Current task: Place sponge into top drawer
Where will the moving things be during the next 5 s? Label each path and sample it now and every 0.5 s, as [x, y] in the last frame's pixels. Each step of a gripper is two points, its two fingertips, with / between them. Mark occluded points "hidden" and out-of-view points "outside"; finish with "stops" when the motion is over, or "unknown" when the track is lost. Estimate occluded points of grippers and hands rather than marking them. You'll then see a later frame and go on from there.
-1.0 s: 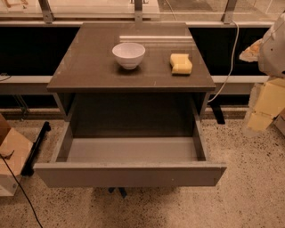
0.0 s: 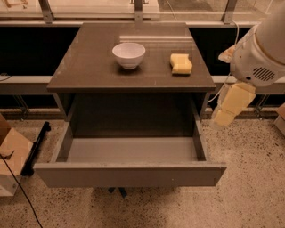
robot gripper: [216, 127]/[220, 57] [204, 114]/[213, 52] [199, 100]/[209, 48] [195, 95]/[209, 44] [183, 82]/[203, 37] [175, 74]/[196, 38] [171, 72]/[192, 41] [169, 74]/[189, 46] [169, 74]/[181, 55] [171, 74]/[178, 60] [173, 74]/[178, 60]

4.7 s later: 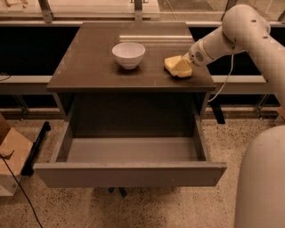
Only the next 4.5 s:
yellow sponge: [178, 66] [179, 67] [179, 67] [171, 79] [163, 91] [155, 107] [150, 125] [149, 137] [150, 143] [151, 143]
robot gripper: [172, 73]/[177, 61] [173, 75]/[178, 60] [174, 76]/[180, 58] [165, 88]/[171, 70] [156, 100]/[162, 82] [149, 116]/[153, 98] [145, 133]/[149, 116] [145, 146]/[149, 130] [145, 154]/[151, 131] [146, 158]/[152, 127]

